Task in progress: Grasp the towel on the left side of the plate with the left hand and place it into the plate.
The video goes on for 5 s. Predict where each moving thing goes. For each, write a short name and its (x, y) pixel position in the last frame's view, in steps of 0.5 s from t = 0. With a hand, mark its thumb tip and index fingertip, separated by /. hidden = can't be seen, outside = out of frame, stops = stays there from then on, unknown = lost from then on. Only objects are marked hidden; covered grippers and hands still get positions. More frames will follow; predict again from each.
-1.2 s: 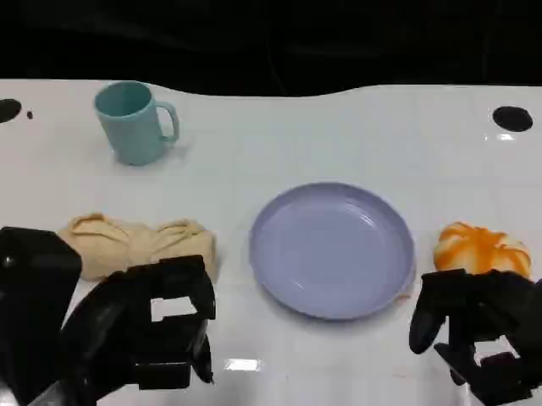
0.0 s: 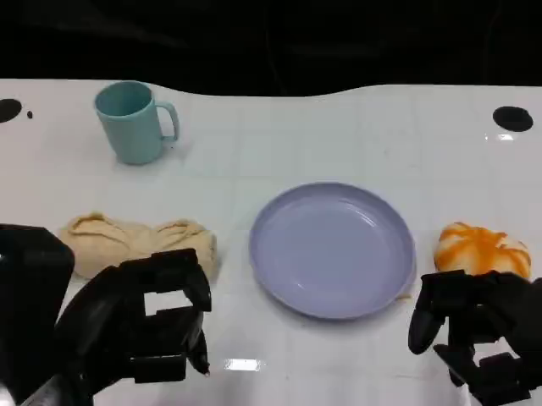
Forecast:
rolled beige towel: (137, 249) (137, 249) (137, 249) (137, 249) (137, 247) (143, 252) (151, 234) (201, 206) (270, 218) (322, 244) (328, 239)
left black robot hand: (200, 315)/(207, 309) (198, 301)/(217, 263) (189, 295)/(209, 212) (158, 284)/(189, 205) (144, 271)/(177, 213) (146, 271)/(179, 225) (152, 257)/(183, 201) (197, 240)/(234, 171) (262, 249)/(304, 186) (312, 270)/(355, 213) (309, 273)/(353, 204)
right black robot hand: (434, 346)/(416, 351) (431, 347)/(412, 352) (428, 348)/(409, 353) (424, 349)/(404, 355) (421, 349)/(401, 356) (421, 350)/(402, 356) stops

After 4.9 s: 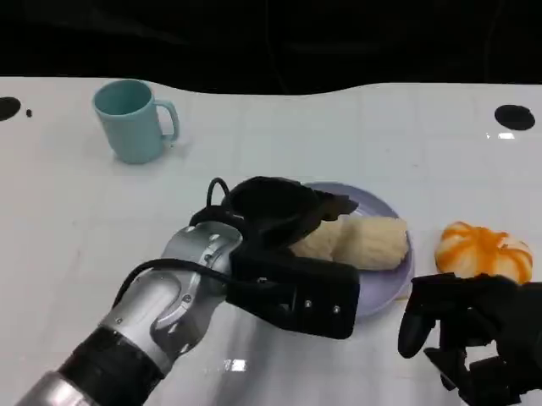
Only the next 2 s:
left black robot hand: (312, 273)/(357, 205) (299, 271)/(339, 200) (258, 288)/(292, 253) (217, 302)/(244, 313) (196, 306)/(210, 309)
right black robot hand: (425, 349)/(406, 355) (424, 346)/(405, 352) (424, 342)/(405, 348) (429, 340)/(409, 345) (433, 339)/(414, 345)

